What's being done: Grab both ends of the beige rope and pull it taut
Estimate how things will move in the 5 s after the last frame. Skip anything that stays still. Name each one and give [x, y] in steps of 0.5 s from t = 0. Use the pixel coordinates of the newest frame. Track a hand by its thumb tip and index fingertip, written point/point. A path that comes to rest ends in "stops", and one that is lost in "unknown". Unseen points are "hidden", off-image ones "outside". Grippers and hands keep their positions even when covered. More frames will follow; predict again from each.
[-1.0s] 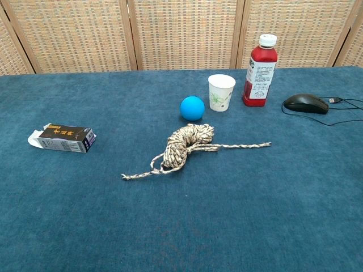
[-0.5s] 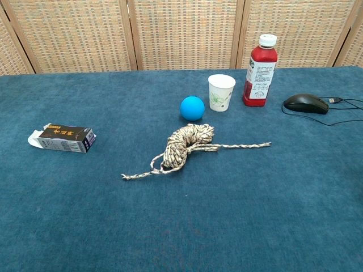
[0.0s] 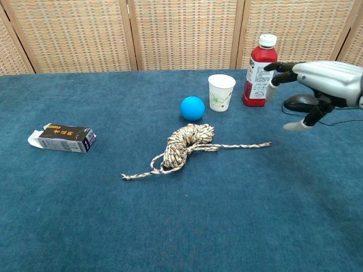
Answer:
left robot hand: outside outside outside outside outside outside [51, 172]/[68, 147] [102, 169]/[112, 155] [122, 176]/[131, 167] [128, 181]/[135, 174] [129, 178]/[134, 175]
right robot hand: [285, 127]/[268, 99] [259, 144]/[250, 129] [256, 149]/[250, 138] [256, 150]/[254, 144] stops

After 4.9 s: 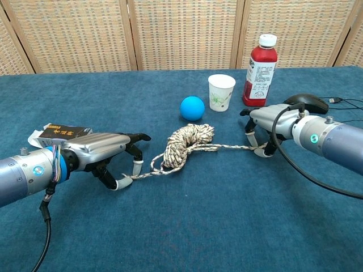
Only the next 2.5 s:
beige rope bundle: [188, 147] [186, 146] [184, 136] [170, 115] [162, 106] [161, 129]
blue ball: [192, 108] [192, 108] [192, 108] [190, 105] [186, 100] [183, 95]
left robot hand: [130, 180]/[135, 176] [125, 171]/[129, 168] [95, 137]/[97, 134] [31, 81]/[33, 78] outside outside
right robot hand: [255, 151]/[255, 146] [256, 147]/[255, 143] [262, 136]/[261, 132] [284, 118]/[285, 114] [312, 118]/[308, 106] [315, 134]/[292, 87]

